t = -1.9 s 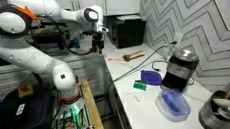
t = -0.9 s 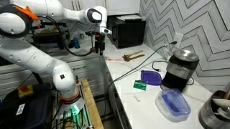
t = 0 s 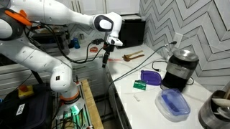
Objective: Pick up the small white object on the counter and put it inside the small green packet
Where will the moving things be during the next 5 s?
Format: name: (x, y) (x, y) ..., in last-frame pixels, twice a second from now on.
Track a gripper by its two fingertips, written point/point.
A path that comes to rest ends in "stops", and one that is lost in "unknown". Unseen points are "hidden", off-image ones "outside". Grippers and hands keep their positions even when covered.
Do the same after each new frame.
small white stick: (137, 98) (137, 98) (137, 98) (137, 98) (137, 98) (137, 98) (137, 98) (137, 98) (138, 98) (139, 96) (141, 92)
gripper: (104, 68)/(106, 64) (104, 67)/(106, 64) (118, 77)/(119, 72) (129, 88)/(131, 81) (130, 93)/(134, 85) (131, 96)/(135, 88) (133, 102)/(138, 93) (138, 103)/(141, 98) (140, 102)/(141, 99) (141, 100)/(141, 100) (145, 93)/(145, 93)

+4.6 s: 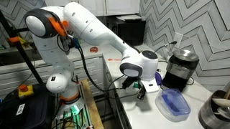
small white stick: (139, 96) (141, 91) (143, 86) (145, 81) (145, 80) (145, 80) (145, 81) (144, 81) (144, 81) (144, 80) hidden
gripper: (142, 99)/(142, 99) (146, 91)/(146, 91) (146, 83)/(146, 83) (146, 83)/(146, 83) (146, 83)/(146, 83) (146, 82)/(146, 82) (146, 83)/(146, 83) (145, 84)/(145, 84) (145, 84)/(145, 84) (145, 83)/(145, 83) (145, 83)/(144, 81)

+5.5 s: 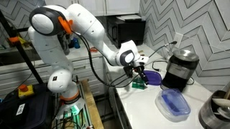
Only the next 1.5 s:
gripper: (147, 84)/(144, 80) (149, 87)/(145, 80) (144, 89)/(141, 80) (143, 86)/(141, 75)

